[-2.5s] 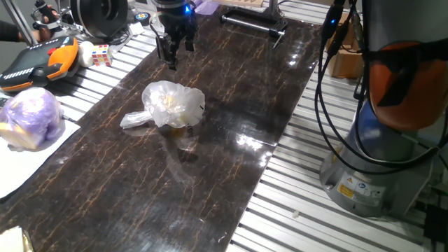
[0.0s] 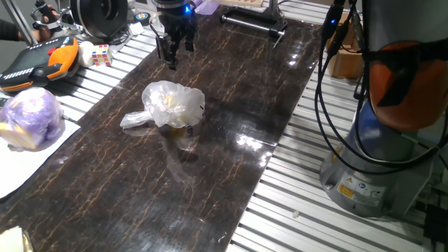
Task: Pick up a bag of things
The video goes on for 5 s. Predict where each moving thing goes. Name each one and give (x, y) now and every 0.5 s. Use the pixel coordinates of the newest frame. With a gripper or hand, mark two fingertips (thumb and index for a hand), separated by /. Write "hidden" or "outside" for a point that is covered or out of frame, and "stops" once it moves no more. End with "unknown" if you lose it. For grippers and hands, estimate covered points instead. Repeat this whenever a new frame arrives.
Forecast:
operator's hand: (45, 19)/(55, 13) (45, 19)/(55, 13) (45, 19)/(55, 12) (45, 18)/(55, 12) (45, 18)/(55, 12) (41, 10)/(51, 4) outside outside outside (21, 3)/(30, 1) (23, 4)/(33, 2)
gripper: (173, 68)/(190, 51) (177, 69)/(188, 53) (182, 66)/(185, 59) (184, 63)/(184, 63) (184, 63)/(184, 63) (184, 63)/(184, 63) (183, 63)/(183, 63) (183, 63)/(183, 63) (161, 76)/(168, 67) (144, 95)/(158, 75) (142, 106)/(156, 85)

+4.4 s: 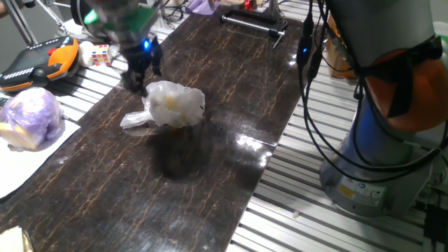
white plastic bag: (170, 106) (170, 106) (171, 106) (172, 108) (174, 108) (177, 107) (178, 106) (178, 105) (175, 102) (171, 97) (171, 95)
operator's hand: (21, 3)/(29, 1) (23, 4)/(32, 2) (25, 5)/(34, 3) (27, 7)/(37, 4) (28, 8)/(38, 6) (29, 10)/(40, 7) (30, 10)/(40, 7) (29, 9)/(39, 6) (26, 6)/(36, 3) (23, 3)/(32, 1) (22, 2)/(30, 0)
gripper: (145, 93)/(158, 74) (142, 105)/(157, 84) (147, 108)/(160, 86) (151, 112)/(164, 91) (159, 112)/(170, 91) (164, 114)/(174, 93) (168, 112)/(172, 99) (168, 107)/(169, 103) (164, 101)/(165, 98) (158, 93)/(160, 90) (157, 88)/(158, 85)

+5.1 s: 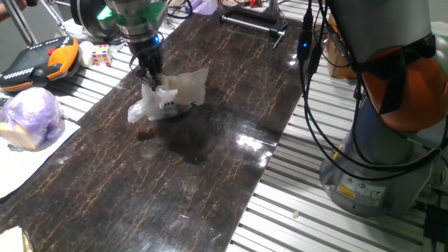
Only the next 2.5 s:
white plastic bag: (171, 95) (173, 94) (175, 87) (179, 81) (183, 78) (186, 76)
gripper: (157, 88)/(158, 85) (157, 82)/(159, 79) (159, 74)/(161, 70) (164, 68)/(166, 65) (168, 63)/(170, 60) (171, 61)/(172, 58)

